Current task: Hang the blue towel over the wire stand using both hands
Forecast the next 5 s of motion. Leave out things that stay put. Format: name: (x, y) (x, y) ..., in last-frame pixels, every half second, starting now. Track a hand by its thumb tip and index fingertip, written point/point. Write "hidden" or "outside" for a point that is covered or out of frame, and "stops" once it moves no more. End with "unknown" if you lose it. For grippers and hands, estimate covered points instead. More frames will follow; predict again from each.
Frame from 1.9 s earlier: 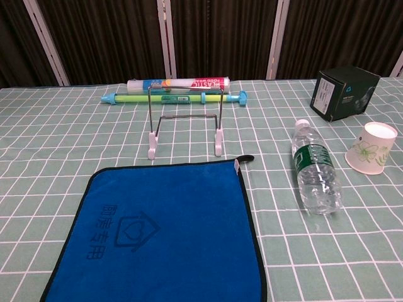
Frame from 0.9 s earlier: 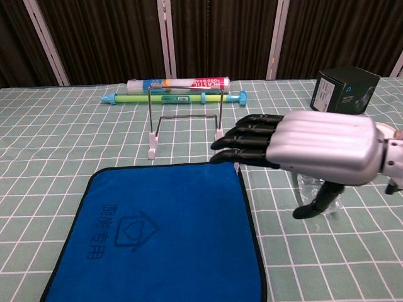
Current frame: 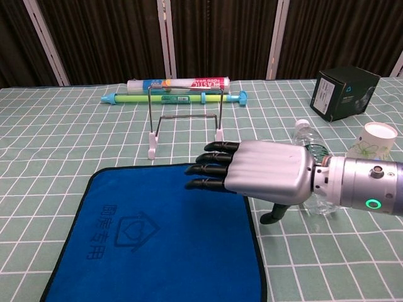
left robot hand: outside outside outside outside outside (26, 218)/(66, 176) (69, 238)/(109, 202) (79, 235)/(111, 205) (73, 233)/(103, 205) (62, 238)/(96, 206) (72, 233)/(105, 204)
right robot hand: (261, 220)/(185, 186) (246, 225)/(169, 192) (230, 222)/(163, 193) (220, 217)/(193, 209) (218, 214)/(208, 213) (220, 205)/(210, 204) (222, 204)/(213, 203) (228, 200)/(218, 199) (230, 199)/(220, 198) stops

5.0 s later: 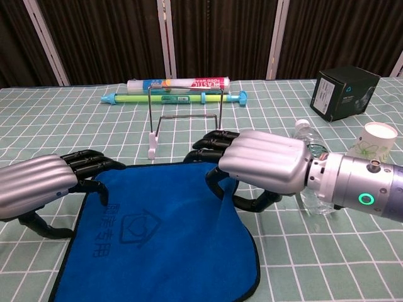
blue towel: (161, 230) (163, 230) (165, 231) (168, 216) (174, 136) (177, 72) (184, 63) (190, 87) (190, 102) (189, 111) (188, 117)
left robot hand: (72, 233)/(105, 204) (81, 232)/(115, 207) (87, 224)/(112, 207) (93, 198)/(106, 193) (99, 114)/(115, 100) (108, 45)/(121, 25) (113, 41)/(124, 21) (116, 70)/(126, 55) (116, 89)/(126, 76) (116, 103)/(127, 65) (98, 99)/(110, 34)
right robot hand: (233, 199)/(223, 199) (235, 199)/(225, 198) (237, 198)/(227, 197) (237, 176)/(225, 172) (226, 80)/(209, 68) outside (252, 29)/(239, 15) (256, 50)/(245, 37) (256, 72)/(246, 60) (255, 84)/(238, 65) (266, 82)/(241, 45)

